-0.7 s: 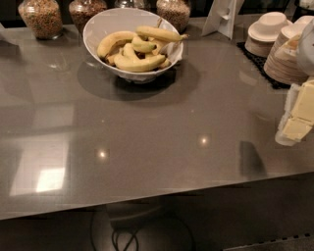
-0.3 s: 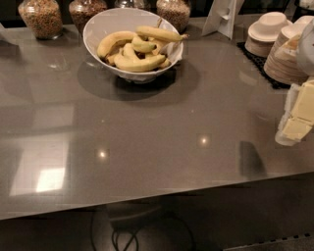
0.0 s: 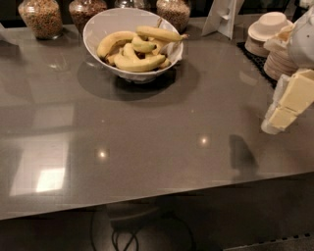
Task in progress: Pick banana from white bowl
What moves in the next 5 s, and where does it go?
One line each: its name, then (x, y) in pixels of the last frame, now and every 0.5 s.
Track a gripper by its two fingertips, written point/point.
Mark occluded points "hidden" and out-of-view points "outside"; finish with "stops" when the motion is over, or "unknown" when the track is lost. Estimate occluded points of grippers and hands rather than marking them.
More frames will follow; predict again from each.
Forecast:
robot gripper: (267, 128)/(265, 46) (229, 97)/(232, 21) (215, 85)/(219, 14) (207, 80)/(212, 9) (186, 69)/(193, 0) (176, 63)/(184, 0) (170, 60)/(180, 0) (165, 58)/(176, 0) (156, 52)/(170, 0) (154, 38)/(164, 2) (153, 31)/(161, 8)

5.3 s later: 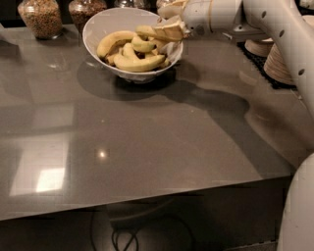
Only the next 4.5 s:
yellow banana: (159, 33) (159, 33) (159, 33) (159, 33) (159, 33) (159, 33) (160, 32) (162, 29) (162, 18) (161, 10)
robot gripper: (153, 29)/(159, 11) (148, 34)/(156, 10) (148, 35)/(156, 13) (151, 38)/(158, 17) (153, 39)/(161, 21) (155, 39)/(162, 25) (156, 37)/(163, 25) (158, 35)/(164, 23) (159, 24)/(165, 12) (161, 18)/(167, 5)

